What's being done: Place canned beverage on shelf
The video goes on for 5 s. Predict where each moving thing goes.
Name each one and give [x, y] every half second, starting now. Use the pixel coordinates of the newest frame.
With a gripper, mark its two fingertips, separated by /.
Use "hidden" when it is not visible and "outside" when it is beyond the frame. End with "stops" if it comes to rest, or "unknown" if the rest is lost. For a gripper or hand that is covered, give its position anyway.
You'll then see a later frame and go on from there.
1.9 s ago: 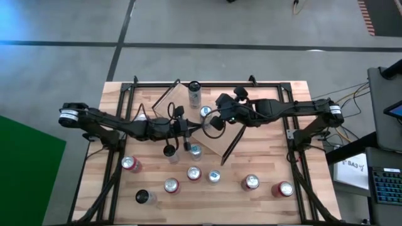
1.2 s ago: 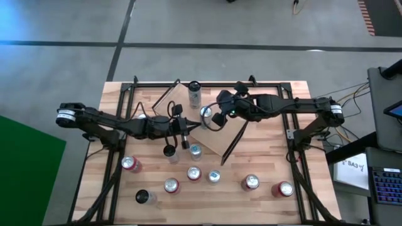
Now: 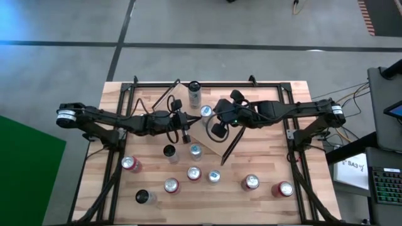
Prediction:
slim silver can with blue tab: [206, 117] [208, 116] [208, 116] [208, 116] [208, 116] [209, 114] [209, 114] [209, 114] [209, 114] [210, 112] [212, 109]
robot's left gripper: [200, 118]/[200, 118] [201, 120]/[201, 120] [202, 126]/[202, 126] [203, 121]/[203, 121] [206, 120]/[206, 120] [208, 119]/[208, 119] [193, 120]/[193, 120] [181, 117]/[181, 117] [176, 116]/[176, 116] stops
robot's right gripper: [213, 110]/[213, 110] [219, 104]/[219, 104] [226, 108]/[226, 108] [224, 110]/[225, 110] [226, 111]/[226, 111] [225, 111]/[225, 111] [209, 121]/[209, 121] [207, 119]/[207, 119] [203, 120]/[203, 120] [205, 115]/[205, 115] [208, 113]/[208, 113]

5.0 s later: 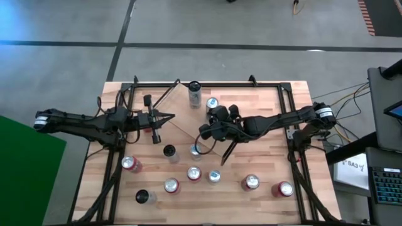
robot's right gripper: [208, 113]/[208, 113] [210, 113]/[210, 113] [211, 112]/[211, 112] [202, 119]/[202, 119] [205, 105]/[206, 105] [218, 98]/[218, 98] [218, 96]/[218, 96] [219, 97]/[219, 97] [219, 98]/[219, 98] stops

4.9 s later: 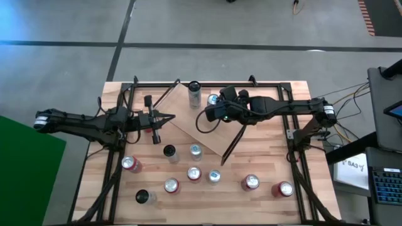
robot's left gripper: [175, 116]/[175, 116] [175, 116]/[175, 116] [175, 116]/[175, 116] [175, 120]/[175, 120] [189, 134]/[189, 134] [197, 132]/[197, 132] [196, 133]/[196, 133] [196, 133]/[196, 133] [196, 133]/[196, 133] [195, 137]/[195, 137] [190, 131]/[190, 131]
robot's right gripper: [217, 100]/[217, 100] [217, 101]/[217, 101] [215, 100]/[215, 100] [219, 120]/[220, 120] [229, 119]/[229, 119] [213, 117]/[213, 117] [215, 110]/[215, 110] [216, 107]/[216, 107] [218, 107]/[218, 107] [216, 118]/[216, 118] [217, 103]/[217, 103]

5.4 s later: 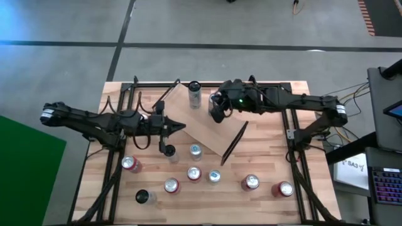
robot's right gripper: [212, 97]/[212, 97] [210, 98]/[210, 98] [212, 100]/[212, 100] [215, 101]/[215, 101] [217, 99]/[217, 99] [227, 104]/[227, 104] [226, 98]/[226, 98] [224, 104]/[224, 103] [225, 98]/[225, 98] [227, 99]/[227, 99] [221, 106]/[221, 106]

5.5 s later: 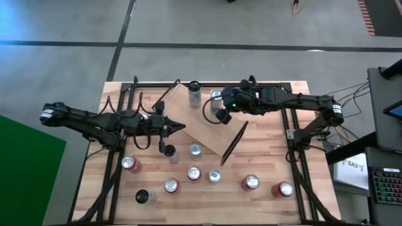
robot's left gripper: [185, 126]/[185, 126] [185, 126]/[185, 126] [185, 130]/[185, 130] [183, 141]/[183, 141] [183, 136]/[183, 136] [183, 136]/[183, 136] [183, 136]/[183, 136] [183, 123]/[183, 123] [191, 110]/[191, 111] [193, 103]/[193, 103] [193, 98]/[193, 98]
robot's right gripper: [223, 99]/[223, 99] [226, 98]/[226, 98] [224, 111]/[224, 111] [235, 100]/[235, 100] [224, 87]/[224, 87] [221, 92]/[221, 92] [221, 94]/[221, 94] [227, 89]/[227, 89] [230, 97]/[230, 97] [228, 103]/[228, 103] [229, 103]/[229, 103]

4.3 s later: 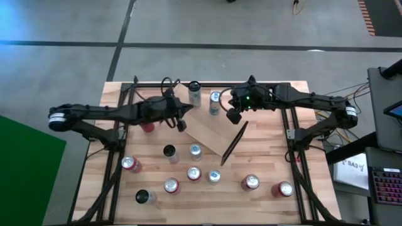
robot's left gripper: [193, 106]/[193, 106] [193, 99]/[193, 99] [193, 101]/[193, 101] [189, 116]/[189, 116] [186, 141]/[186, 141] [181, 156]/[181, 156] [175, 167]/[175, 167] [156, 150]/[156, 150] [147, 152]/[147, 152] [144, 146]/[144, 146] [144, 129]/[148, 134]
robot's right gripper: [229, 102]/[229, 102] [229, 102]/[229, 102] [229, 103]/[229, 103] [229, 114]/[229, 114] [227, 139]/[227, 139] [228, 159]/[228, 159] [231, 174]/[231, 174] stops

